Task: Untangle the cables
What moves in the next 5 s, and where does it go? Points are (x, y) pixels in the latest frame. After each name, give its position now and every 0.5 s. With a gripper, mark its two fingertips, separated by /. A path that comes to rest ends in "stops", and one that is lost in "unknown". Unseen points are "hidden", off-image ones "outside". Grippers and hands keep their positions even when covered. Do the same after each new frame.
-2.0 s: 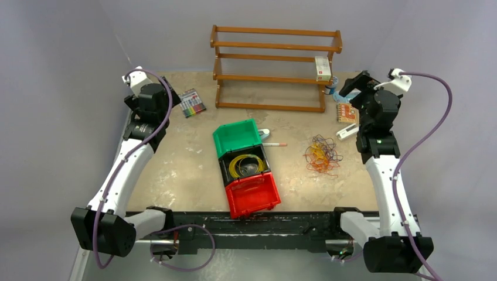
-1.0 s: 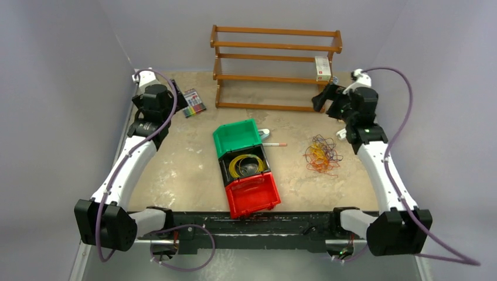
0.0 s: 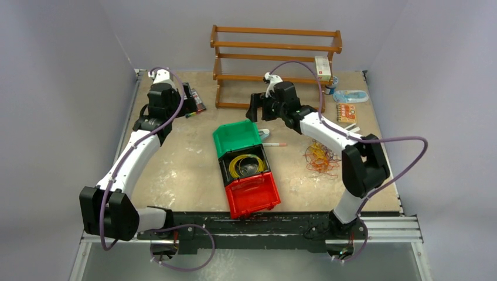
green bin: (237, 137) (237, 137) (237, 137) (237, 137) (235, 138) (226, 140) (226, 140) (226, 140) (224, 139) (220, 137) (213, 131)
black bin: (244, 165) (244, 165) (244, 165) (244, 165) (243, 165) (237, 165) (237, 165) (237, 165) (239, 162) (243, 152) (240, 141)
red bin: (252, 195) (252, 195) (252, 195) (252, 195) (252, 195) (251, 193) (251, 193) (251, 193) (255, 187) (268, 168) (269, 151)
coiled yellow cable: (246, 166) (246, 166) (246, 166) (246, 166) (245, 166) (240, 167) (240, 167) (240, 167) (241, 163) (245, 153) (241, 142)
white pen with orange tip: (273, 144) (273, 144) (273, 144) (273, 144) (273, 144) (273, 144) hidden (273, 144) (273, 144) hidden (276, 134)
robot's left gripper: (172, 107)/(194, 101) (171, 106)/(194, 101) (165, 105)/(187, 99) stops
robot's right gripper: (247, 115)/(264, 112) (240, 118)/(256, 113) (222, 118)/(235, 111) (233, 113)/(252, 107) (234, 131)/(251, 126) (224, 121)/(240, 112) (241, 144)/(257, 131) (253, 174)/(270, 162) (258, 176)/(276, 169) (271, 159)/(292, 158) (261, 126)/(281, 124)

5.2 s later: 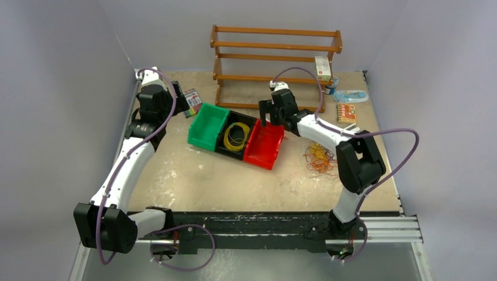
red bin: (264, 144) (264, 144) (264, 144) (264, 144) (263, 144) (260, 147) (257, 149) (256, 150) (260, 145) (264, 140) (265, 138)
orange and yellow cable tangle: (322, 156) (322, 156) (320, 157) (316, 160) (311, 161) (305, 161) (299, 161) stops
thin purple cable: (324, 151) (324, 151) (321, 152) (315, 154) (308, 155) (302, 155) (296, 155) stops
robot's left gripper: (162, 105)/(184, 98) (168, 107)/(189, 100) (173, 107)/(194, 100) (177, 108)/(197, 102) (180, 109)/(199, 104) (192, 110)/(210, 107) (214, 119)/(231, 119) (258, 141)/(273, 146) (272, 134)/(286, 138) (270, 119)/(285, 122) (263, 112)/(280, 116)
robot's right gripper: (264, 119)/(284, 116) (296, 122)/(318, 128) (326, 133)/(343, 147) (311, 139)/(329, 150) (277, 153)/(295, 155) (292, 141)/(309, 145) (298, 146)/(312, 152) (299, 147)/(313, 155) (299, 148)/(313, 156) (298, 150)/(308, 155) (299, 153)/(304, 155)

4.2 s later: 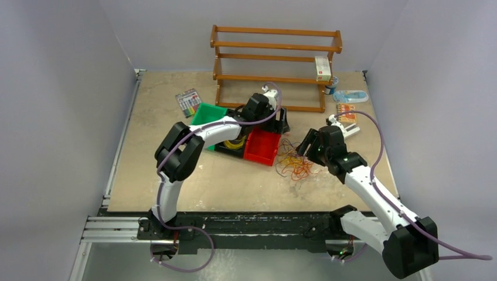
thin purple cable: (294, 154) (294, 154) (294, 154) (295, 152) (297, 149) (299, 145) (302, 140) (308, 129) (317, 119) (326, 109) (351, 118)
robot's left gripper: (275, 125)/(289, 129) (266, 117)/(281, 121) (260, 114)/(276, 118) (258, 107)/(274, 113) (278, 113)/(291, 126) (295, 125)/(302, 140) (307, 128)/(311, 137) (311, 141)/(314, 146) (311, 143)/(314, 148) (310, 149)/(311, 150) (310, 149)/(310, 150)
robot's right gripper: (297, 149)/(310, 155) (299, 153)/(305, 156) (301, 152)/(302, 153) (308, 135)/(308, 135) (310, 125)/(310, 125) (306, 119)/(306, 119) (305, 117)/(305, 117) (318, 90)/(318, 90) (337, 65)/(337, 65) (355, 50)/(355, 50) (399, 47)/(399, 47)

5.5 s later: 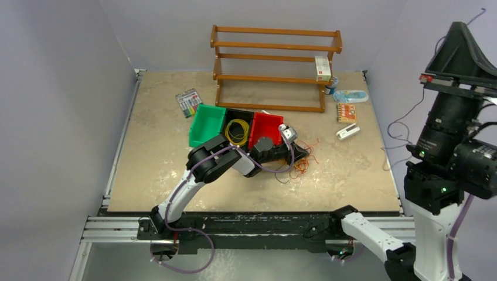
thin purple cable: (410, 118) (365, 108) (357, 110) (341, 113) (324, 108) (328, 110) (308, 94) (321, 109) (310, 99) (315, 109) (308, 103)
robot's left gripper: (308, 153)/(309, 154) (310, 136)/(314, 144) (291, 118)/(296, 125) (286, 117)/(294, 124) (288, 111)/(295, 117) (284, 110)/(291, 115) (289, 116)/(293, 119) (289, 125)/(289, 125) (287, 119)/(293, 124) (287, 115)/(293, 120) (288, 113)/(294, 118)
robot's right gripper: (457, 17)/(457, 17) (403, 26)/(403, 26) (378, 32)/(378, 32) (367, 31)/(367, 31) (351, 30)/(351, 30) (345, 30)/(345, 30) (340, 30)/(340, 30) (339, 30)/(339, 30) stops

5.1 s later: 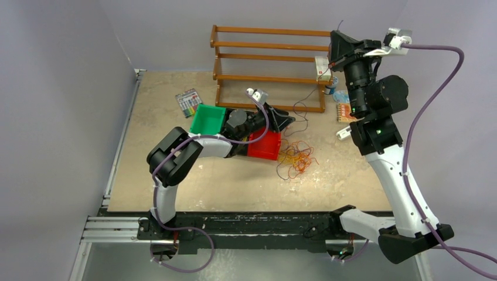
thin purple cable: (307, 102) (309, 107) (307, 103) (307, 103) (308, 104) (308, 104) (308, 104) (307, 100) (305, 90) (301, 82) (286, 89)
robot's left gripper: (289, 113)/(295, 119) (290, 124)/(291, 125) (288, 122)/(292, 125) (278, 110)/(285, 112) (281, 114)/(292, 118) (286, 121)/(297, 126) (293, 124)/(297, 125) (284, 120)/(285, 120) (235, 101)/(235, 101) (207, 103)/(208, 102) (221, 104)/(222, 103)
robot's right gripper: (335, 30)/(335, 30) (333, 30)/(333, 30) (333, 30)/(333, 30) (333, 30)/(333, 30) (333, 30)/(333, 30) (333, 30)/(333, 30) (332, 30)/(332, 30) (339, 34)/(339, 34) (378, 43)/(378, 43) (382, 46)/(382, 46) (320, 34)/(320, 34)

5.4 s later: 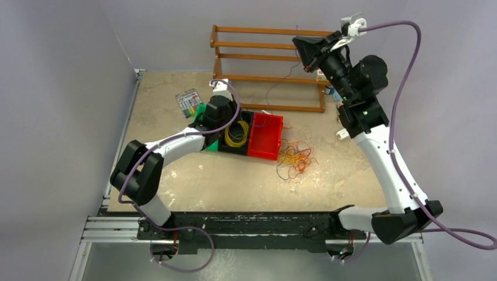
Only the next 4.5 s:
thin purple cable: (273, 95) (266, 100) (265, 104) (266, 105) (266, 108) (266, 116) (268, 125) (270, 127) (269, 129) (268, 131)
robot's left gripper: (240, 108)/(241, 108) (253, 115)/(254, 115) (259, 127)/(260, 127) (256, 120)/(261, 120) (243, 117)/(249, 117) (235, 111)/(242, 111) (244, 113)/(250, 113) (252, 114)/(258, 114) (259, 119)/(260, 119) (266, 126)/(267, 126)
robot's right gripper: (295, 37)/(295, 37) (275, 58)/(275, 58) (277, 61)/(277, 61) (279, 61)/(279, 61) (282, 65)/(282, 65) (282, 85)/(282, 85) (283, 106)/(283, 106) (289, 109)/(289, 109) (284, 109)/(284, 109) (271, 106)/(271, 106)

